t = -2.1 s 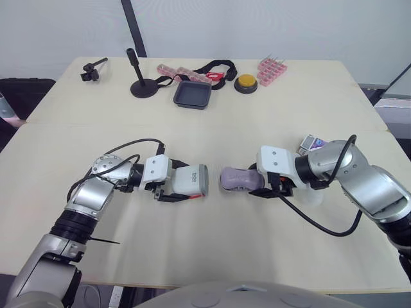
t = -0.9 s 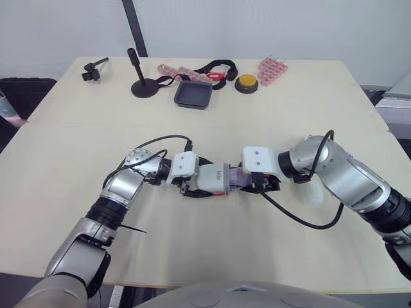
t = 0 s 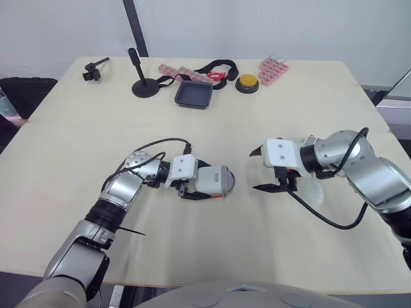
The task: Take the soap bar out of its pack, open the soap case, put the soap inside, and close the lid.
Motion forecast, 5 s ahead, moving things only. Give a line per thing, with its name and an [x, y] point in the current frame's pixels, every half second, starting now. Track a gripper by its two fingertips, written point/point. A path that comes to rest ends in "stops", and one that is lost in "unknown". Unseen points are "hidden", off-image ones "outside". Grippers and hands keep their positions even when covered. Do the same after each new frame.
purple soap bar: [214, 180] [215, 179] [217, 176] [217, 174] [210, 174] [207, 175] [206, 176] [209, 173] [211, 172] stops
gray soap case body with red tab: [211, 180] [212, 179] [215, 176] [216, 174] [209, 174] [205, 175] [204, 176] [207, 173] [210, 172] stops
left gripper: [213, 167]/[211, 196] [214, 166]/[213, 194] [217, 163]/[216, 192] [217, 161]/[216, 191] [210, 161]/[209, 191] [205, 162]/[206, 193] [205, 162]/[205, 193] [207, 160]/[208, 191] [211, 158]/[212, 189] stops
right gripper: [249, 155]/[252, 187] [244, 165]/[245, 181] [238, 169]/[238, 177] [238, 169]/[239, 172] [256, 146]/[253, 163] [291, 141]/[279, 164] [271, 155]/[259, 168] [239, 166]/[232, 166] [226, 171]/[219, 170] [216, 180]/[209, 183] [217, 179]/[211, 181]

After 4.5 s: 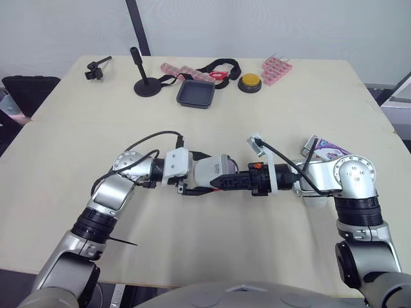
purple soap bar: [214, 172] [214, 173] [215, 173] [215, 174] [211, 173] [231, 158] [242, 160] [246, 163] [243, 165] [240, 164] [239, 164]
gray soap case body with red tab: [212, 172] [212, 173] [212, 173] [212, 174] [209, 173] [229, 159] [239, 161] [243, 165] [240, 167] [237, 165] [236, 165]
left gripper: [213, 158]/[214, 189] [214, 158]/[215, 190] [215, 158]/[216, 192] [215, 158]/[216, 193] [209, 157]/[213, 193] [190, 160]/[191, 190] [210, 147]/[215, 177] [228, 145]/[233, 175] [238, 148]/[242, 178] [242, 151]/[245, 176] [243, 155]/[245, 176]
right gripper: [216, 180]/[209, 183] [217, 179]/[211, 181] [217, 179]/[212, 180] [216, 179]/[211, 181] [212, 178]/[208, 180] [231, 162]/[226, 168] [246, 154]/[243, 172] [249, 156]/[247, 176] [246, 158]/[246, 178] [243, 157]/[244, 177] [242, 157]/[244, 177]

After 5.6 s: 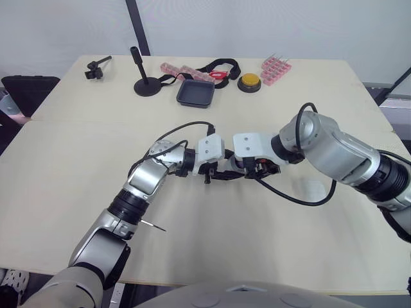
purple soap bar: [239, 164] [238, 165] [229, 164] [218, 165] [226, 175] [229, 177] [227, 178] [227, 177] [228, 177] [233, 177] [237, 176]
gray soap case body with red tab: [236, 166] [236, 166] [227, 166] [217, 167] [225, 176] [228, 178] [227, 179] [227, 179] [227, 178] [232, 177] [236, 176]
white soap case lid: [313, 192] [313, 192] [313, 192] [314, 192] [318, 194] [318, 194] [317, 191] [318, 188] [302, 178] [279, 160] [265, 155]
left gripper: [243, 156]/[245, 175] [243, 157]/[245, 176] [230, 156]/[234, 174] [214, 156]/[221, 173] [220, 164]/[229, 184] [223, 165]/[231, 185] [222, 166]/[230, 187] [222, 166]/[230, 186] [223, 165]/[230, 186] [227, 165]/[235, 185] [232, 164]/[239, 184]
right gripper: [242, 157]/[243, 177] [242, 151]/[242, 178] [251, 144]/[250, 175] [269, 141]/[265, 172] [304, 157]/[292, 184] [318, 169]/[308, 193] [312, 178]/[303, 195] [315, 178]/[309, 192] [303, 171]/[296, 186] [280, 151]/[276, 172] [265, 144]/[264, 168]

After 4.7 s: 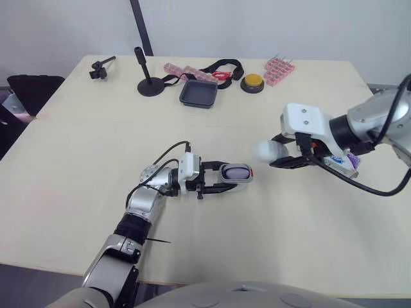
purple soap bar: [236, 176] [238, 175] [240, 174] [241, 173] [240, 171] [240, 171] [239, 170] [240, 170] stops
gray soap case body with red tab: [235, 177] [237, 176] [239, 175] [240, 173] [240, 172] [239, 171] [239, 171] [239, 171] stops
white soap case lid: [271, 151] [261, 157] [250, 163] [243, 165] [241, 164] [240, 163] [240, 163] [240, 163] [242, 164] stops
left gripper: [231, 164]/[238, 185] [233, 163]/[240, 183] [235, 162]/[242, 182] [236, 161]/[243, 180] [236, 160]/[243, 178] [235, 159]/[242, 178] [235, 159]/[242, 177] [235, 159]/[243, 177] stops
right gripper: [270, 141]/[269, 165] [261, 146]/[260, 170] [252, 152]/[252, 174] [245, 155]/[245, 176] [242, 154]/[242, 175] [242, 154]/[242, 174] stops

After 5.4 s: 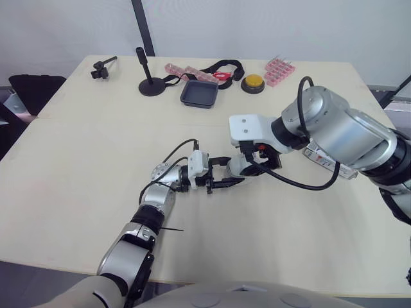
right gripper: [240, 152]/[240, 173] [241, 153]/[240, 171] [250, 133]/[252, 148] [253, 147]/[253, 151] [250, 153]/[249, 156] [247, 153]/[246, 155] [245, 150]/[244, 152] [245, 151]/[244, 154] [244, 154]/[244, 157] [244, 157]/[243, 160] [244, 154]/[243, 156]

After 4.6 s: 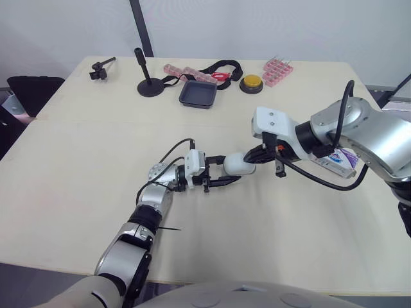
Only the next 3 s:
purple soap bar: [238, 169] [239, 170] [239, 171] [238, 170] [233, 166] [224, 161] [226, 184]
gray soap case body with red tab: [238, 171] [238, 171] [239, 172] [237, 172] [232, 169] [224, 166] [226, 188]
white soap case lid: [240, 164] [240, 165] [240, 166] [239, 165] [233, 159] [223, 146] [225, 166]
left gripper: [234, 158]/[241, 176] [234, 159]/[242, 177] [234, 159]/[242, 178] [233, 159]/[240, 178] [228, 156]/[236, 173] [223, 153]/[229, 160] [228, 176]/[231, 177]
right gripper: [244, 158]/[243, 160] [244, 153]/[243, 155] [244, 147]/[243, 149] [257, 144]/[255, 158] [278, 143]/[274, 176] [277, 139]/[267, 168] [276, 139]/[265, 167]

